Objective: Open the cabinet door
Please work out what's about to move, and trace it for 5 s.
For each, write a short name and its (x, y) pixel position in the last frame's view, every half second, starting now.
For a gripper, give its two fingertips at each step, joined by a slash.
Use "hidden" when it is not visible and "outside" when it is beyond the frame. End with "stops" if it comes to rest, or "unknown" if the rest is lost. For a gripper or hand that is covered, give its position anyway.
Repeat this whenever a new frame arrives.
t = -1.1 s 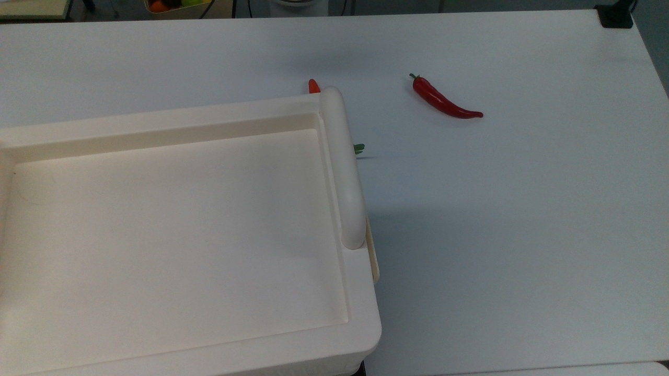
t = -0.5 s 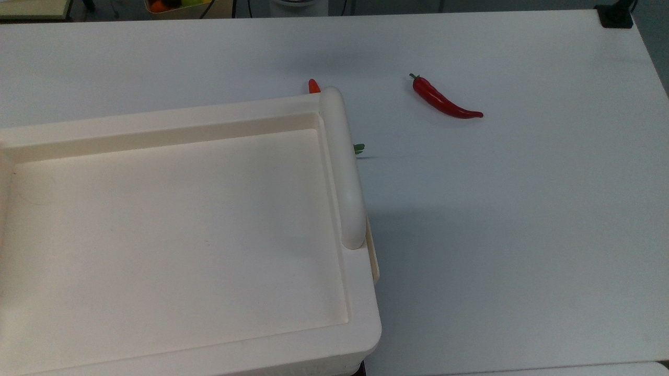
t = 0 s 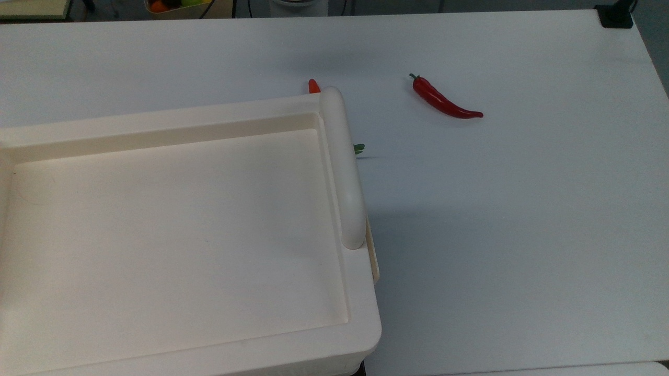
cream cabinet door: hidden hidden hidden hidden hidden hidden hidden hidden hidden (190, 118) (164, 99)
gripper: outside outside outside (237, 38)/(296, 36) (249, 90)/(315, 86) (269, 153)/(330, 152) (288, 165)/(303, 165) (287, 165)/(301, 165) (286, 154)/(300, 154) (260, 97)/(275, 97) (183, 7)/(239, 11)

